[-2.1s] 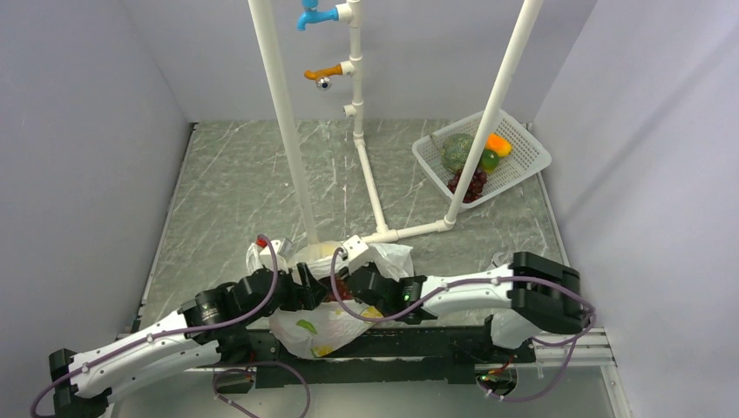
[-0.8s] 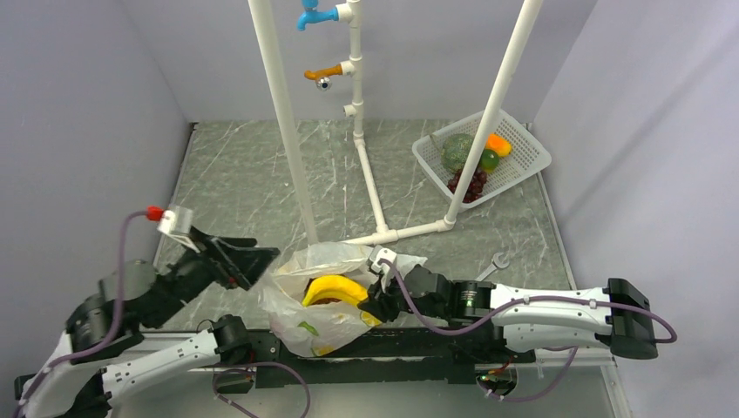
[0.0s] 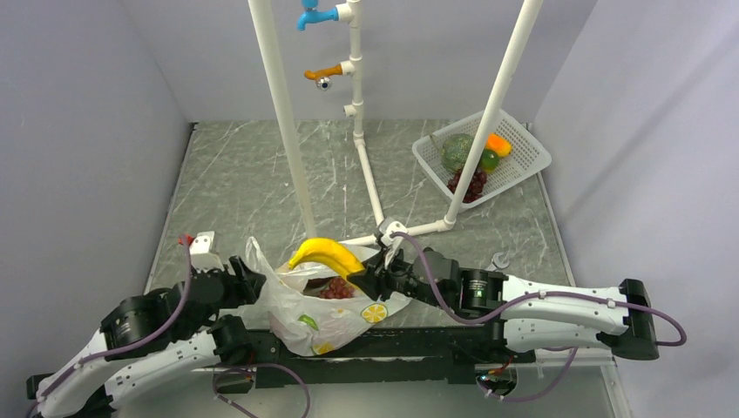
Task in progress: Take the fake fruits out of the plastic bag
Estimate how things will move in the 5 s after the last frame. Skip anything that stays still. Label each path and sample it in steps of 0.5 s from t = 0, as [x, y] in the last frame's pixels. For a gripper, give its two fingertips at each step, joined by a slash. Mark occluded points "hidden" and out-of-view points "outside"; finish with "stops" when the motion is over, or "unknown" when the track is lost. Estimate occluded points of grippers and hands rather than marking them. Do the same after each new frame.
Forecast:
yellow banana bunch: [327, 256] [395, 185] [410, 167] hidden hidden [477, 139] [511, 114] [544, 113] [556, 102] hidden [504, 152]
robot's left gripper: [240, 278]/[263, 276] [266, 274]/[267, 274] [270, 274]/[270, 274] stops
robot's right gripper: [348, 275]/[355, 266] [407, 212]/[417, 208] [415, 189]/[425, 188] [419, 155]/[428, 157] [437, 192]/[447, 192] [477, 167]/[488, 169] [515, 137]/[525, 143] [532, 139]/[539, 148] [546, 126]/[554, 135] [536, 156]/[541, 164] [516, 157]/[522, 164]

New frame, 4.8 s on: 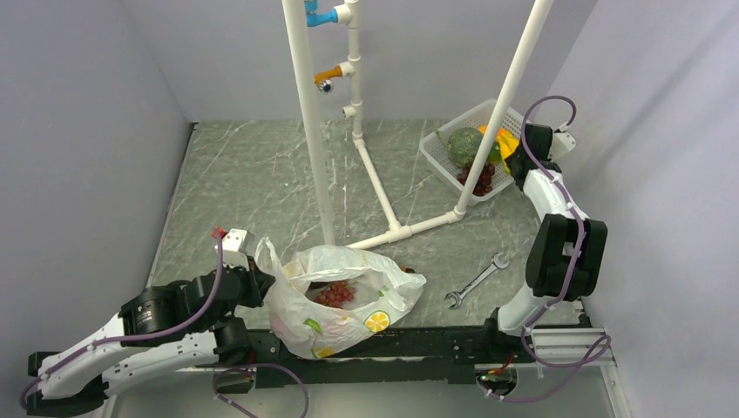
yellow banana bunch: [503, 148] [504, 162] stops
bright red apple: hidden hidden hidden hidden [336, 315] hidden hidden hidden hidden [320, 322] [320, 316]
robot's left gripper: [273, 277]/[273, 277] [274, 278]/[274, 278] [273, 279]/[273, 279] [274, 280]/[274, 280] [276, 281]/[276, 281] [277, 284]/[277, 284] [276, 284]/[276, 284] [276, 284]/[276, 284] [276, 285]/[276, 285] [276, 285]/[276, 285] [260, 280]/[290, 289]
robot's right gripper: [516, 162]/[522, 169] [511, 144]/[528, 163] [510, 156]/[528, 177] [475, 185]/[491, 200] [378, 235]/[398, 228] [331, 308]/[340, 292] [339, 311]/[353, 289] [329, 331]/[345, 298] [318, 335]/[332, 300] [324, 349]/[336, 314] [321, 336]/[335, 306]

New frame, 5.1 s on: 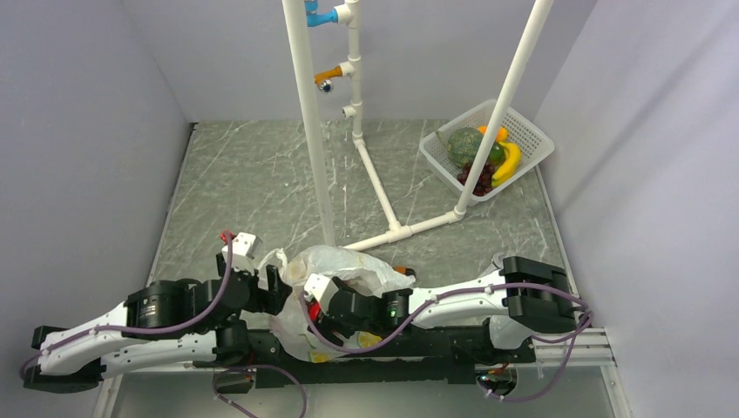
bright red apple: [320, 314] [325, 308] [338, 288] [358, 253] [405, 228] [468, 221] [498, 182] [478, 156] [462, 159] [455, 164] [455, 163]
robot's left gripper: [258, 278]/[290, 288] [282, 276]/[300, 282] [294, 291]/[294, 291] stops
robot's right gripper: [321, 334]/[335, 305] [324, 332]/[339, 303] [340, 304]/[361, 280] [333, 274]/[357, 249] [414, 203]/[446, 206] [462, 216]/[487, 233] [493, 179]/[510, 202] [466, 147]/[483, 163] [451, 150]/[466, 168] [463, 150]/[483, 169] [507, 184]/[519, 200]

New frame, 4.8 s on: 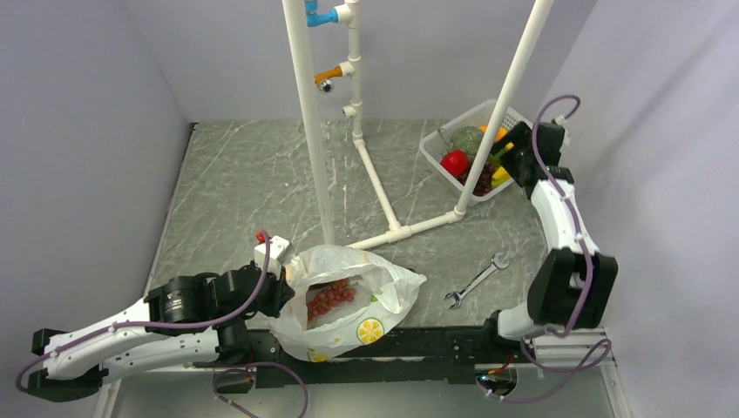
robot's right gripper: [491, 149]/[509, 170] [492, 205]/[503, 217] [445, 206]/[463, 214] [374, 225]/[397, 209] [330, 297]/[342, 269] [324, 303]/[339, 279] [325, 298]/[347, 271] [328, 303]/[346, 280] [328, 289]/[332, 284] [326, 280]/[330, 276] [333, 301]/[336, 296]

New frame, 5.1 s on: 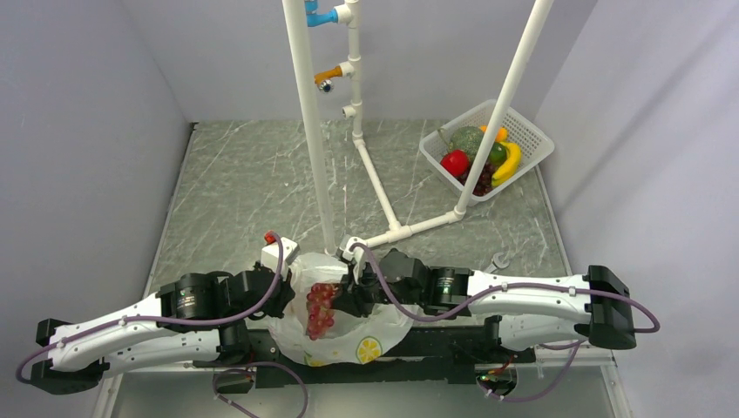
light red grape bunch: [321, 309] [328, 272] [390, 204] [419, 197] [442, 153] [452, 134] [447, 141] stops
robot's right gripper: [329, 302]/[331, 297] [330, 277]/[332, 272] [398, 194]/[404, 191] [428, 199]/[433, 199] [436, 153]/[441, 153] [457, 132]/[461, 132] [438, 147]/[462, 147] [411, 152]/[441, 152] [376, 218]/[406, 196] [333, 310]/[342, 275] [329, 305]/[340, 273]

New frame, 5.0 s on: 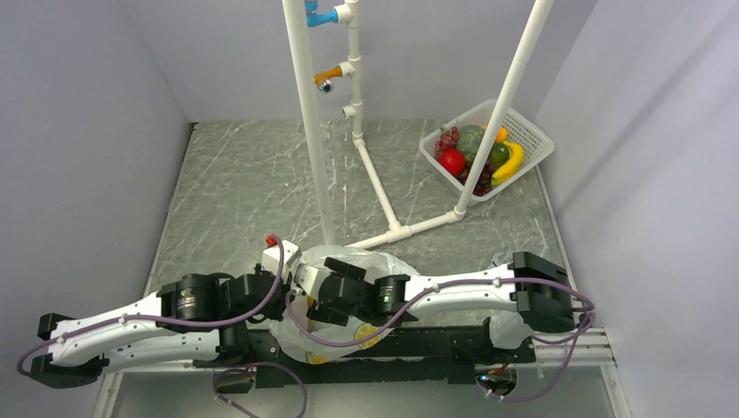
robot's right gripper: [329, 305]/[340, 273] [329, 304]/[341, 272] [335, 302]/[347, 273] [333, 303]/[345, 275] [333, 286]/[333, 286] [331, 294]/[334, 285] [332, 304]/[345, 270] [328, 295]/[342, 262] [321, 287]/[338, 257] [317, 285]/[333, 259] [322, 282]/[338, 255]

